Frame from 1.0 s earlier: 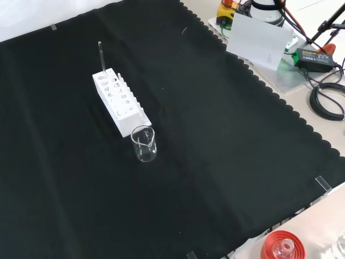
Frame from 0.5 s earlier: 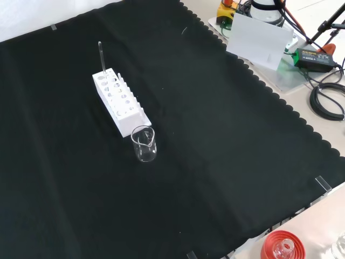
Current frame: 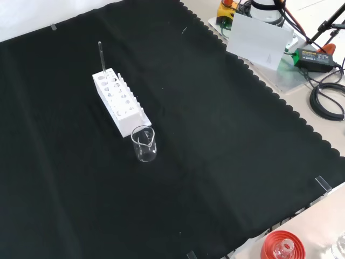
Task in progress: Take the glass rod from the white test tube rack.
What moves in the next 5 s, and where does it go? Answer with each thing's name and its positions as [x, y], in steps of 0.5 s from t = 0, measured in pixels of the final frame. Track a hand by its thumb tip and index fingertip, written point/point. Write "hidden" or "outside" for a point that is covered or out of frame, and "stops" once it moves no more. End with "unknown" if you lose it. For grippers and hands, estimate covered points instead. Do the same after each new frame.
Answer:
white five-fingered robot hand: outside outside outside outside outside outside outside [133, 6]/[95, 3] [130, 16]/[92, 15] [126, 25]/[89, 26] [123, 32]/[86, 35]

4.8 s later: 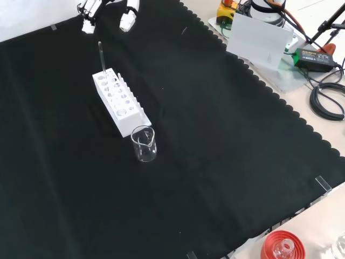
glass rod: [105, 70] [105, 70] [105, 70] [105, 70] [105, 70] [105, 70] [105, 70] [105, 69] [106, 68] [103, 61] [101, 55]
white five-fingered robot hand: [125, 29]/[88, 31] [120, 37]/[84, 41] [117, 43]/[82, 49] [118, 47]/[87, 53] [119, 47]/[94, 54] [117, 48]/[96, 54] [115, 50]/[96, 55] [112, 49]/[100, 53] [109, 48]/[102, 49] [107, 38]/[101, 40] [106, 30]/[100, 32]

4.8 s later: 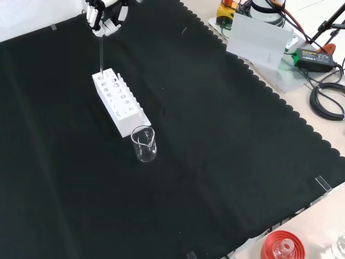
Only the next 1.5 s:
glass rod: [101, 57] [102, 53] [102, 49] [102, 45]
white five-fingered robot hand: [106, 32]/[100, 34] [107, 27]/[101, 28] [108, 21]/[103, 22] [109, 16]/[104, 17]

